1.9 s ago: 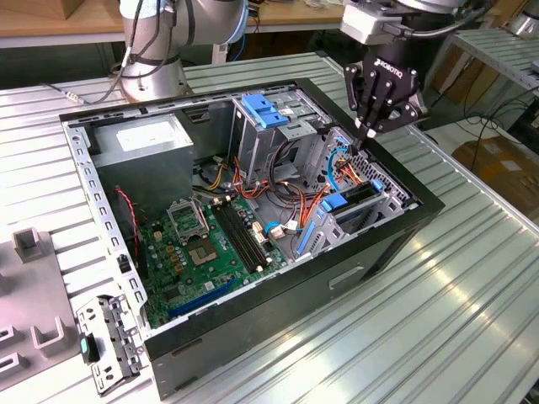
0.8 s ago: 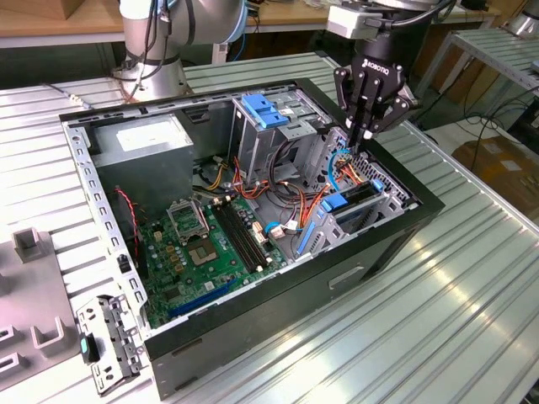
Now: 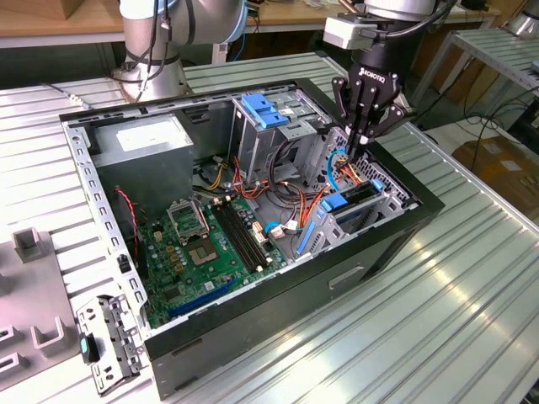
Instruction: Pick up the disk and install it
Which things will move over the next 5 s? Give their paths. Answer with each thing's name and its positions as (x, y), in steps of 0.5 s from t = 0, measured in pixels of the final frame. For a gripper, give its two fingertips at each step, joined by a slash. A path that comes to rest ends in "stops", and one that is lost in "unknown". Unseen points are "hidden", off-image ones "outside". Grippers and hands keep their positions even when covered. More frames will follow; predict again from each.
gripper: (354, 152)/(357, 154) (354, 154)/(357, 156) (356, 158)/(359, 160) (357, 159)/(360, 161) (357, 159)/(360, 161) (357, 160)/(360, 162) (355, 163)/(359, 165) stops

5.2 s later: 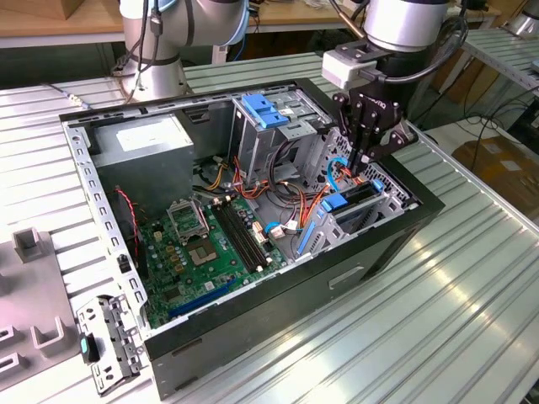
gripper: (356, 166)/(359, 169) (354, 168)/(357, 171) (355, 171)/(358, 174) (358, 175)/(361, 178) (358, 176)/(361, 179) stops

